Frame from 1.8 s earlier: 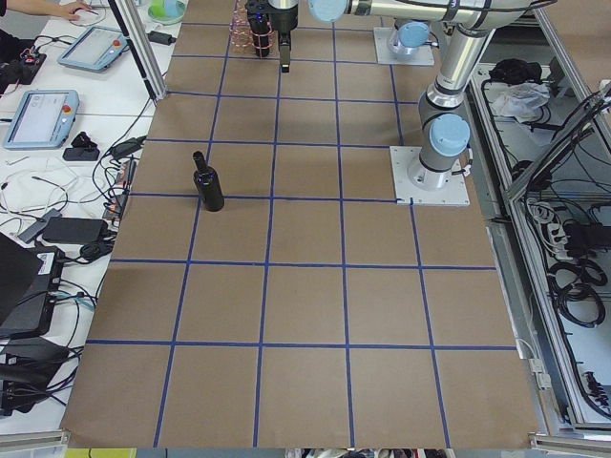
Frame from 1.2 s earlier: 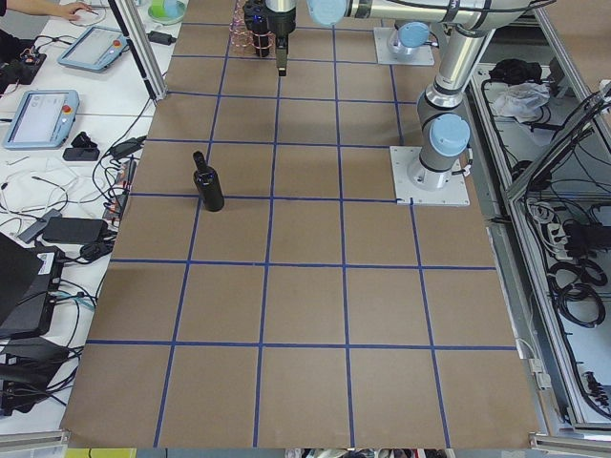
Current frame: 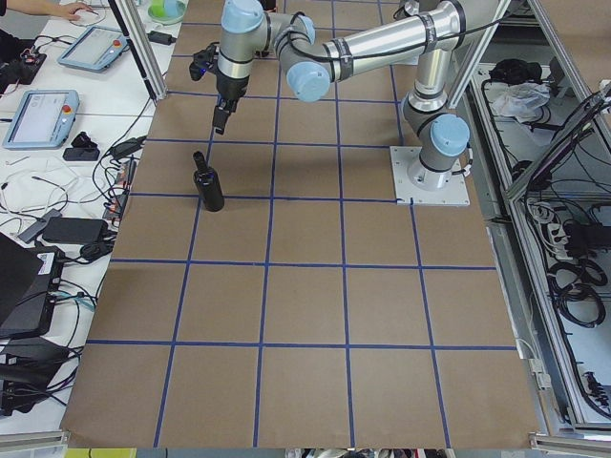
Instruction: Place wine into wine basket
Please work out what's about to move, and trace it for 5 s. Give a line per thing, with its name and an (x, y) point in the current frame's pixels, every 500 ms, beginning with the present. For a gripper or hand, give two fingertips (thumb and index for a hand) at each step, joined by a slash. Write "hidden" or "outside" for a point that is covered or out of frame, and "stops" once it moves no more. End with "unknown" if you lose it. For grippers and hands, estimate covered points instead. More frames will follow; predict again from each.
dark wine bottle: (208, 184) (208, 184) (208, 184) (208, 184) (208, 184) (208, 184) (208, 184) (210, 169) (211, 152) (229, 130) (253, 104)
human hand: (79, 17)/(93, 9) outside outside outside outside outside (32, 41)/(37, 40) stops
robot's left gripper: (219, 136)/(230, 116) (209, 164)/(218, 143) (198, 173)/(208, 150) (195, 174)/(202, 152) (194, 171)/(200, 152) (195, 170)/(200, 153) (194, 168)/(198, 156) (194, 166)/(197, 158) (194, 142)/(197, 134) (224, 87)/(226, 80) (266, 51)/(266, 45)

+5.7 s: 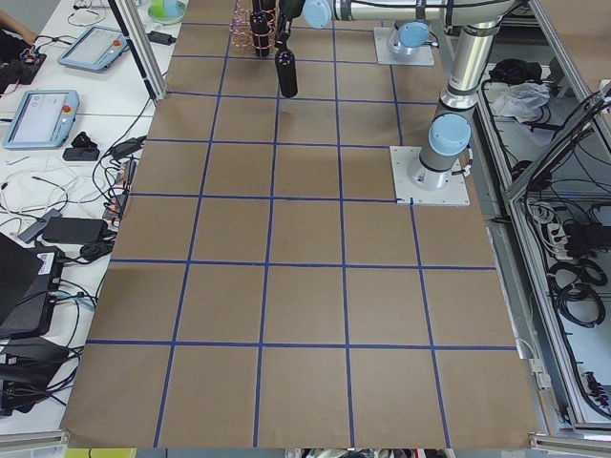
robot's left gripper: (276, 48)/(276, 42) (275, 58)/(275, 52) (279, 62)/(279, 56) (280, 63)/(280, 57) (282, 65)/(280, 50) (273, 61)/(270, 43) (268, 69)/(269, 51) (277, 73)/(278, 53) (286, 80)/(287, 60) stops
robot's right gripper: outside outside outside outside outside outside outside (276, 10)/outside (283, 37)/(285, 22) (286, 55)/(288, 40) (288, 60)/(290, 46)

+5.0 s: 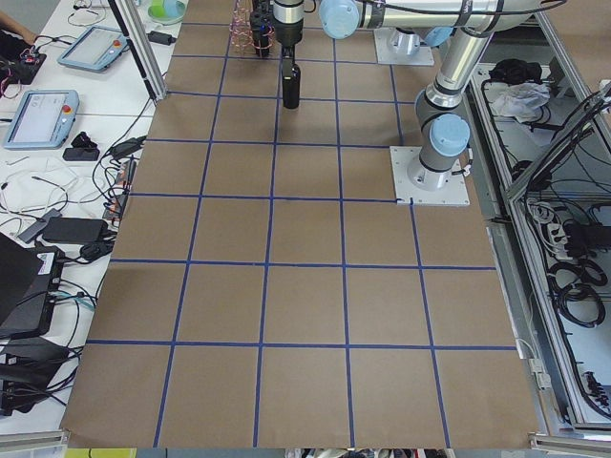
robot's right gripper: (288, 60)/(290, 46) (290, 61)/(291, 50) (291, 60)/(292, 55) (290, 48)/(290, 43) outside outside outside outside outside outside outside

